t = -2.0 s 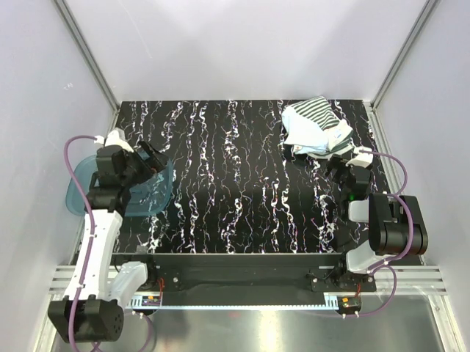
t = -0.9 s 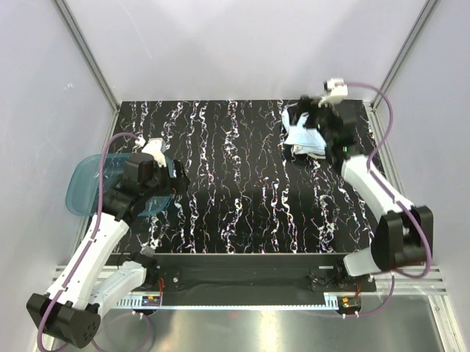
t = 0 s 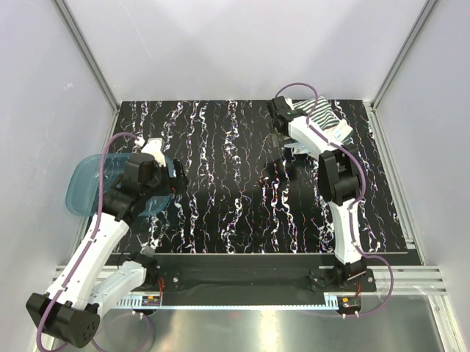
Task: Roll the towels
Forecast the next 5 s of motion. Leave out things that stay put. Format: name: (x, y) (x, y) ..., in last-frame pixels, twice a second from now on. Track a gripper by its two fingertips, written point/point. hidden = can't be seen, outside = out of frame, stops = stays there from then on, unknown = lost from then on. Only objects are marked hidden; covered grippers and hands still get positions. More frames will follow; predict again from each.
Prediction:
light blue towel: (304, 133) (304, 133) (304, 132) (302, 130) (293, 128) (275, 190) (266, 222) (266, 222) (266, 222) (265, 220) (263, 210)
robot's left gripper: (162, 181)/(187, 180) (162, 181)/(187, 180) (162, 181)/(188, 181) (163, 181)/(188, 181) (162, 181)/(188, 181) (175, 178)/(200, 178) (206, 187)/(221, 190) (216, 184)/(227, 186) (220, 184)/(229, 186) (225, 184)/(225, 184) (216, 159)/(216, 159)
robot's right gripper: (284, 145)/(302, 141) (283, 150)/(297, 144) (296, 146)/(296, 146) (290, 107)/(290, 107) (348, 55)/(348, 55) (327, 169)/(327, 169) (325, 184)/(325, 184) (320, 187)/(320, 187) (319, 188)/(319, 188) (318, 188)/(318, 188) (325, 176)/(325, 176)

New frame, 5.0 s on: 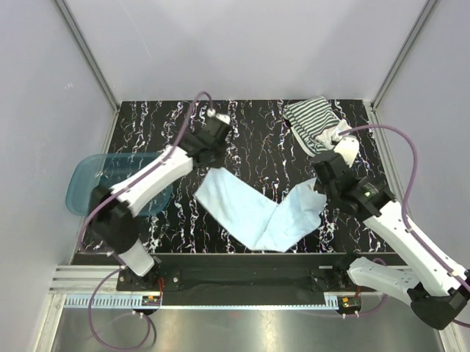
light blue towel: (262, 212) (281, 179) (281, 212) (279, 215) (266, 206) (267, 199) (268, 192) stops
robot's left gripper: (217, 163)/(217, 163) (164, 142)/(164, 142) (131, 154)/(131, 154) (167, 168)/(167, 168) (196, 146)/(196, 146) (198, 154)/(198, 154) (181, 150)/(185, 150) (169, 141)/(190, 135) (175, 191)/(195, 187) (175, 226)/(192, 219) (165, 228)/(181, 219)
robot's right gripper: (323, 178)/(323, 178) (382, 167)/(382, 167) (452, 185)/(452, 185) (381, 167)/(381, 167) (359, 156)/(359, 156) (353, 156)/(353, 156) (355, 154)/(363, 157) (366, 146)/(387, 158) (355, 156)/(375, 174) (321, 171)/(341, 186) (317, 176)/(338, 189)

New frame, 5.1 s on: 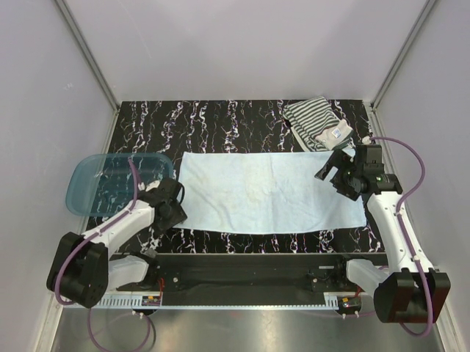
light blue towel: (268, 192) (268, 192) (269, 192) (272, 191) (272, 191) (275, 191) (278, 190) (279, 187) (278, 176) (277, 169) (276, 169)
robot's left gripper: (165, 230)/(180, 221) (173, 222)/(175, 221) (178, 219)/(179, 219) (192, 214)/(192, 214) (195, 209)/(196, 208) (195, 208)/(196, 208) (193, 211)/(194, 211) (188, 203)/(189, 203) (185, 171)/(186, 170) (187, 159)/(188, 158) (182, 158)/(183, 158)
robot's right gripper: (317, 176)/(337, 189) (317, 176)/(337, 189) (342, 182)/(360, 201) (360, 206)/(369, 222) (358, 215)/(361, 223) (361, 216)/(361, 216) (379, 201)/(379, 201) (375, 204)/(375, 204) (370, 169)/(370, 169) (361, 158)/(361, 158) (361, 155)/(361, 155)

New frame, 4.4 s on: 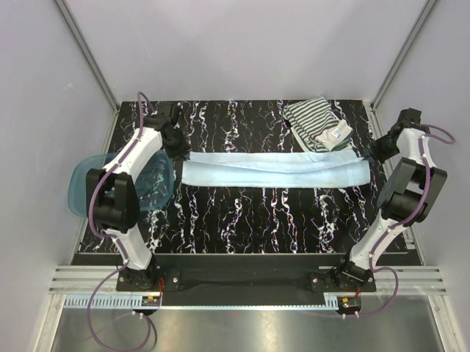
light blue towel: (277, 169) (276, 169) (274, 169) (272, 171) (269, 182) (272, 177) (273, 175) stops
robot's left gripper: (187, 159)/(188, 158) (183, 159)/(184, 159) (180, 158)/(181, 157) (167, 177)/(168, 177) (167, 196)/(168, 196) (177, 169)/(178, 169) (181, 165)/(182, 164) (181, 160)/(182, 159) (178, 161)/(188, 157) (165, 146)/(186, 138) (161, 152)/(183, 143)
robot's right gripper: (363, 158)/(363, 158) (361, 155)/(361, 155) (361, 155)/(361, 155) (377, 171)/(377, 171) (370, 193)/(370, 193) (365, 176)/(365, 176) (362, 171)/(362, 171) (363, 161)/(363, 161) (356, 152)/(367, 171) (367, 150)/(380, 170) (360, 183)/(368, 198)

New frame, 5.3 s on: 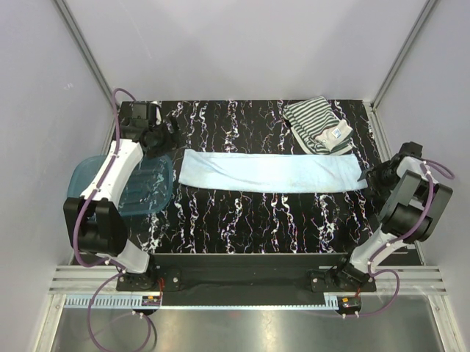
light blue towel: (273, 172) (273, 172) (272, 171) (270, 170) (268, 169) (261, 170) (255, 171) (242, 175) stops
robot's left gripper: (165, 153)/(186, 145) (166, 152)/(187, 144) (167, 154)/(188, 146) (168, 154)/(189, 146) (168, 155)/(189, 147) (169, 156)/(189, 148) (169, 156)/(189, 148) (168, 156)/(188, 148) (167, 156)/(188, 148) (166, 156)/(187, 148) (179, 162)/(200, 158)
robot's right gripper: (360, 181)/(367, 195) (363, 186)/(364, 187) (387, 171)/(387, 171) (336, 145)/(336, 145) (282, 131)/(282, 131) (251, 137)/(251, 137) (235, 139)/(235, 139) (213, 156)/(213, 156) (199, 189)/(200, 189) (188, 188)/(207, 187) (258, 171)/(276, 176)

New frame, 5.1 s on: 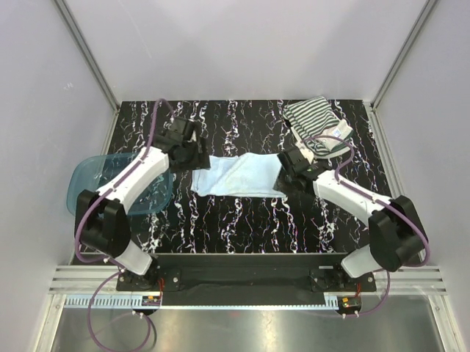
robot's left gripper: (187, 170)/(208, 167) (199, 166)/(219, 166) (196, 162)/(211, 162) (205, 161)/(205, 161) (196, 158)/(203, 158) (195, 141)/(215, 140) (244, 155)/(266, 161) (275, 186)/(294, 197) (278, 194)/(293, 204) (285, 197)/(286, 197) (268, 215)/(268, 215)
robot's right gripper: (276, 188)/(285, 191) (280, 181)/(289, 185) (281, 191)/(289, 193) (283, 192)/(285, 193) (282, 194)/(286, 195) (278, 186)/(296, 192) (311, 163)/(334, 176) (330, 156)/(352, 173) (325, 163)/(347, 178) (324, 163)/(346, 178) (313, 163)/(334, 176)

